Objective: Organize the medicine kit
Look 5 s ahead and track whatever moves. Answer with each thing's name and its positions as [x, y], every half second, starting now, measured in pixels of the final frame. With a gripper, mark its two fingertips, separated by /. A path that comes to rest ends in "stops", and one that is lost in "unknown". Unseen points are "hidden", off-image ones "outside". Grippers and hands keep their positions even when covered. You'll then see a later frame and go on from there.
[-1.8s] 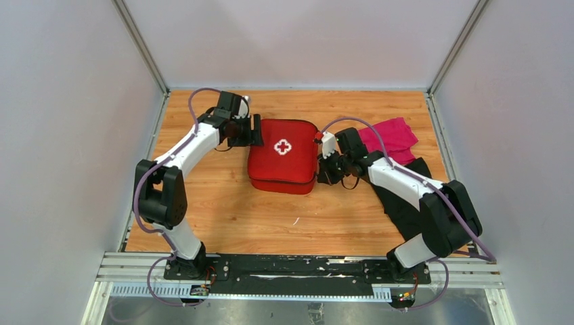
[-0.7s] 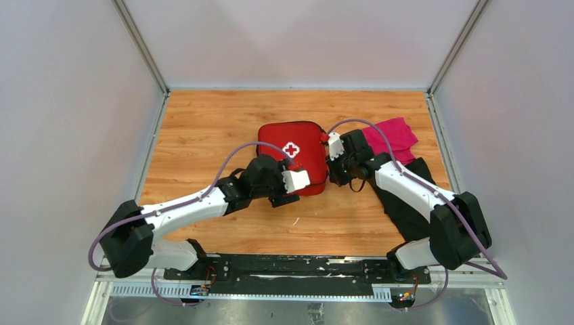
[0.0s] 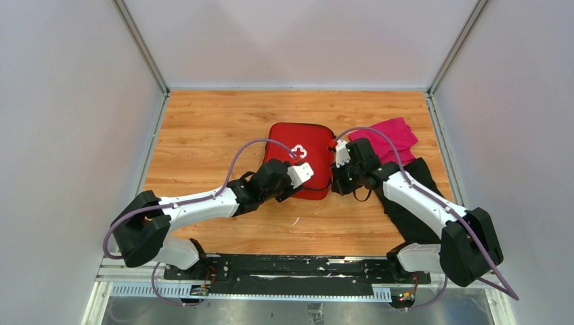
red first aid kit: [300, 161] [307, 162] [312, 163] [321, 163] [330, 163] [330, 164] [324, 165] [302, 168] [293, 166] stops
robot's left gripper: [284, 175]/[291, 186] [284, 175]/[291, 186] [279, 171]/[293, 192] [254, 147]/[279, 160] [275, 125]/[297, 131] [301, 129]/[317, 136] [294, 139]/[309, 145] [262, 155]/[283, 163] [249, 148]/[272, 161] [242, 128]/[268, 139] [282, 167]/[295, 193]
robot's right gripper: [332, 189]/[332, 189] [320, 204]/[320, 204] [315, 203]/[315, 203] [343, 200]/[343, 200] [366, 193]/[366, 193] [362, 194]/[362, 194] [358, 190]/[358, 190] [342, 171]/[342, 171] [333, 161]/[333, 161] stops

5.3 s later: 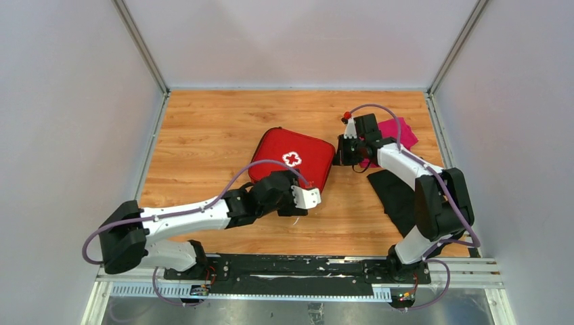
red first aid kit: [292, 165] [296, 165] [299, 165] [301, 165] [304, 165] [312, 163] [318, 159] [319, 156] [309, 149] [300, 144] [298, 144]
robot's left gripper: [291, 174]/[296, 199] [293, 177]/[297, 194] [293, 178]/[298, 193] [293, 178]/[298, 193] [288, 173]/[297, 194] [280, 150]/[300, 171] [267, 133]/[290, 137] [278, 145]/[297, 146] [272, 158]/[291, 159] [263, 159]/[281, 160] [251, 152]/[273, 151]
robot's right gripper: [334, 163]/[334, 163] [338, 168]/[338, 168] [335, 186]/[335, 186] [320, 204]/[320, 204] [314, 209]/[314, 209] [336, 202]/[336, 202] [352, 188]/[352, 188] [351, 185]/[351, 185] [343, 173]/[343, 173] [334, 166]/[334, 166] [334, 166]/[334, 166]

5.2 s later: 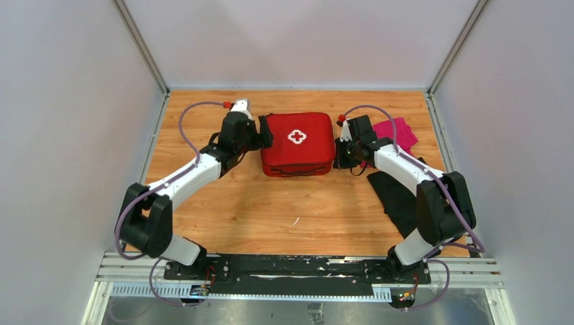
red first aid kit: [298, 144] [298, 144] [291, 152] [284, 161] [281, 165] [281, 165] [281, 165] [284, 164] [289, 164] stops
robot's left gripper: [250, 138]/[272, 135] [258, 128]/[269, 125] [261, 137]/[262, 137] [236, 165]/[240, 163] [236, 165]/[251, 165] [277, 175]/[289, 185] [283, 180]/[294, 192] stops
robot's right gripper: [334, 166]/[334, 166] [335, 167]/[335, 167] [337, 170]/[337, 170] [328, 166]/[328, 166] [326, 159]/[326, 159] [326, 159]/[326, 159] [326, 160]/[326, 160] [331, 164]/[331, 164] [334, 176]/[334, 176] [323, 185]/[323, 185] [307, 192]/[307, 192]

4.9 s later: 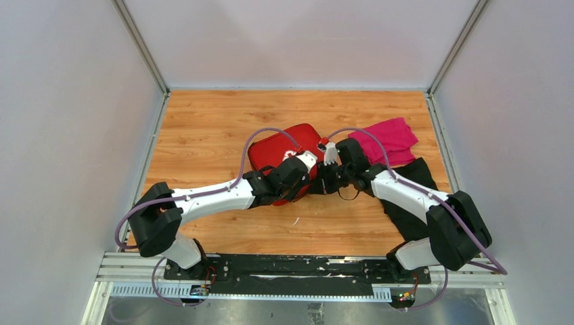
red first aid kit: [289, 163] [294, 163] [306, 164] [316, 165] [316, 166] [307, 164] [295, 164] [289, 163] [284, 162] [285, 162] [290, 163]
robot's left gripper: [287, 182]/[295, 188] [285, 181]/[299, 193] [268, 161]/[291, 173] [268, 147]/[290, 150] [279, 149]/[295, 149] [273, 166]/[289, 167] [250, 175]/[270, 176] [259, 164]/[282, 176] [275, 180]/[293, 200] [268, 177]/[283, 192] [267, 177]/[282, 191]
robot's right gripper: [309, 192]/[309, 192] [306, 193]/[306, 193] [337, 184]/[337, 184] [345, 185]/[345, 185] [342, 187]/[342, 187] [337, 177]/[337, 177] [319, 164]/[319, 164] [316, 162]/[316, 162] [316, 162]/[316, 162] [317, 163]/[317, 163] [323, 168]/[323, 168]

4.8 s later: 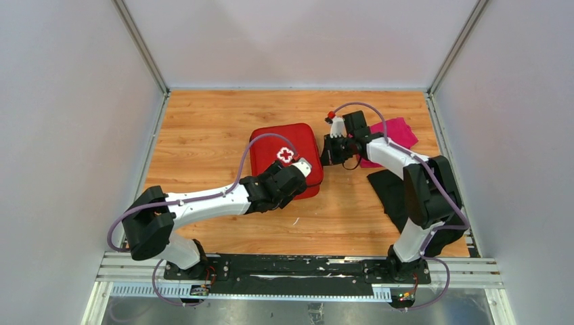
red first aid kit: [286, 162] [297, 163] [301, 165] [302, 165] [304, 164] [308, 160] [312, 153] [312, 150] [312, 151] [308, 155] [293, 163]
robot's left gripper: [268, 177]/[283, 191] [267, 177]/[282, 191] [267, 177]/[281, 190] [267, 177]/[281, 189] [267, 176]/[283, 190] [262, 163]/[286, 177] [250, 160]/[276, 168] [257, 122]/[281, 123] [280, 117]/[296, 119] [281, 129]/[292, 129] [249, 156]/[264, 155]
robot's right gripper: [319, 165]/[319, 165] [329, 179]/[329, 179] [327, 200]/[327, 200] [319, 209]/[319, 209] [306, 207]/[306, 207] [322, 200]/[322, 200] [338, 182]/[338, 182] [337, 182]/[337, 182] [338, 184]/[338, 184] [339, 187]/[339, 187] [333, 175]/[333, 175]

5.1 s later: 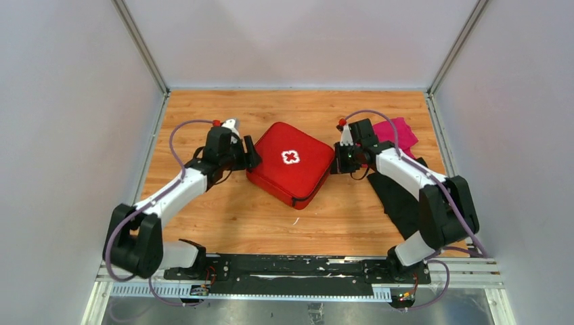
red first aid kit: [291, 164] [278, 167] [278, 167] [278, 167] [281, 168] [281, 168] [281, 167] stops
robot's left gripper: [246, 161]/[262, 159] [228, 158]/[254, 159] [272, 171]/[286, 196] [283, 184]/[288, 210] [284, 183]/[291, 202] [284, 182]/[292, 199] [283, 180]/[292, 198] [283, 180]/[292, 197] [278, 176]/[291, 197] [250, 163]/[275, 178] [188, 177]/[217, 171]
robot's right gripper: [331, 172]/[331, 172] [320, 159]/[320, 159] [320, 159]/[320, 159] [320, 159]/[320, 159] [324, 165]/[324, 165] [321, 178]/[321, 178] [310, 203]/[310, 203] [299, 206]/[299, 206] [297, 204]/[298, 204] [315, 193]/[326, 189] [350, 171]/[375, 168]

